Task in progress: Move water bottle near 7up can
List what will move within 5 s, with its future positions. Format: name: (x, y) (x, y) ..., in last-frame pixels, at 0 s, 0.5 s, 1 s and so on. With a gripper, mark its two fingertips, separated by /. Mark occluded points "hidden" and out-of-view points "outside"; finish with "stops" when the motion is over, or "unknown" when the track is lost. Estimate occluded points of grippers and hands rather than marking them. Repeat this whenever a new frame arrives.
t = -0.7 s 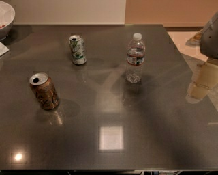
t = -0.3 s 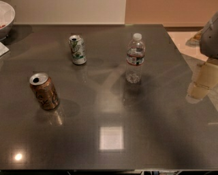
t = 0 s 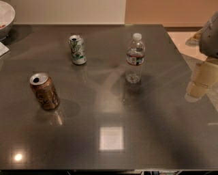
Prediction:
clear plastic water bottle: (135, 60) (135, 60) (135, 60) (135, 60) (135, 60) (135, 60) (133, 58) (128, 55) (118, 50) (106, 46) (97, 46)
robot gripper: (190, 99)/(187, 43) (176, 90)/(177, 42) (162, 82)/(168, 41) (151, 76)/(161, 41) (142, 72)/(154, 41) (136, 69)/(146, 43) (130, 63)/(138, 45) (123, 56)/(131, 43) (112, 50)/(121, 38) (102, 46)/(110, 34) (93, 45)/(101, 33)

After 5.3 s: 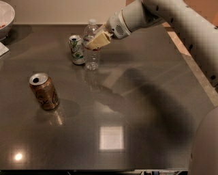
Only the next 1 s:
clear plastic water bottle: (92, 46) (90, 48) (89, 49)
robot gripper: (88, 46)/(95, 33) (85, 49)/(93, 35) (84, 51)/(92, 37)

